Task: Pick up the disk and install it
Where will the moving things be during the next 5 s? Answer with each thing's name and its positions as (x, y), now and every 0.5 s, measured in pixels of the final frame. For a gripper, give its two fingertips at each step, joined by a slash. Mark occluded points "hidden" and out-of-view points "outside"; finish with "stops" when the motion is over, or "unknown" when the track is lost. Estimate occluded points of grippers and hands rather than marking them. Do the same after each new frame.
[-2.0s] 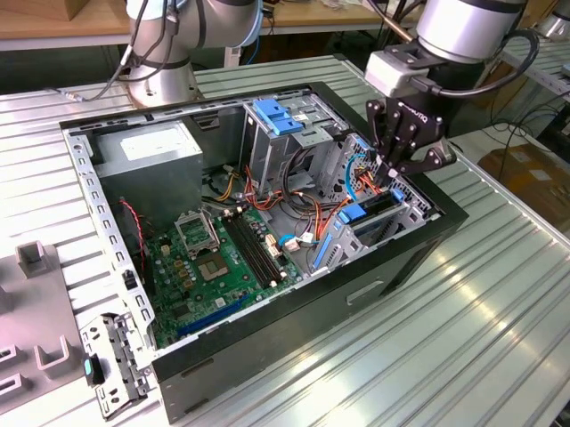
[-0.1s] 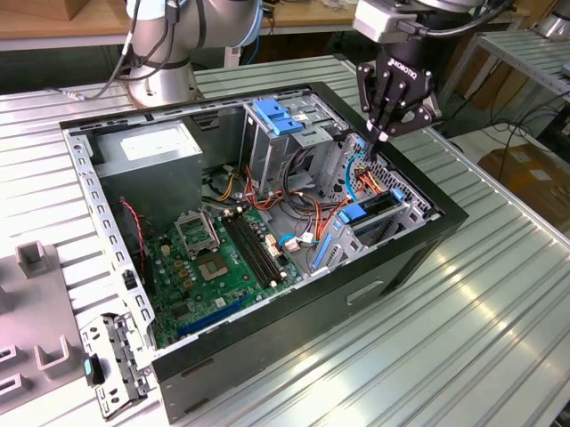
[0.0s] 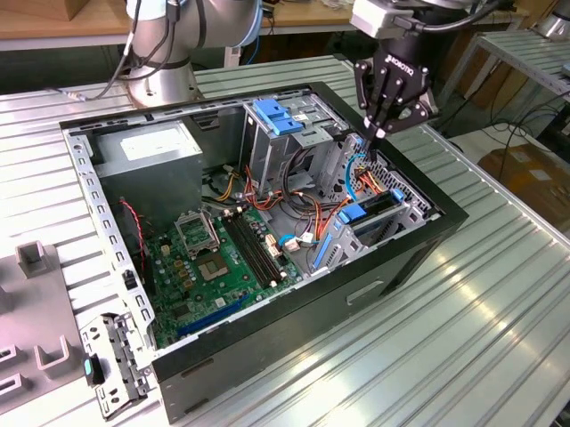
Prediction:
gripper: (372, 148)/(372, 148) (368, 143)/(368, 143) (371, 145)/(371, 145) (369, 147)/(376, 152) (369, 149)/(377, 154) (367, 146)/(375, 151) (370, 149)/(378, 153) (368, 155)/(375, 159) (368, 160)/(374, 163) (369, 163)/(372, 165) (370, 165)/(374, 167)

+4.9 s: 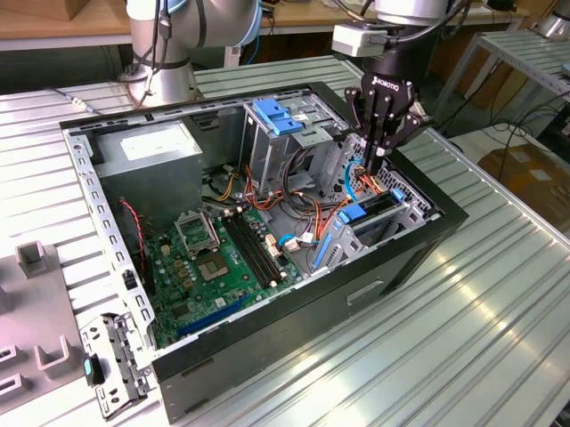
gripper: (370, 165)/(374, 167) (369, 168)/(372, 170) (363, 171)/(366, 173) (358, 172)/(361, 174) (357, 174)/(360, 176) (358, 175)/(361, 177) (358, 175)/(361, 177) (358, 176)/(362, 178) (364, 183)/(368, 185) (368, 187)/(372, 189) (371, 186)/(374, 189)

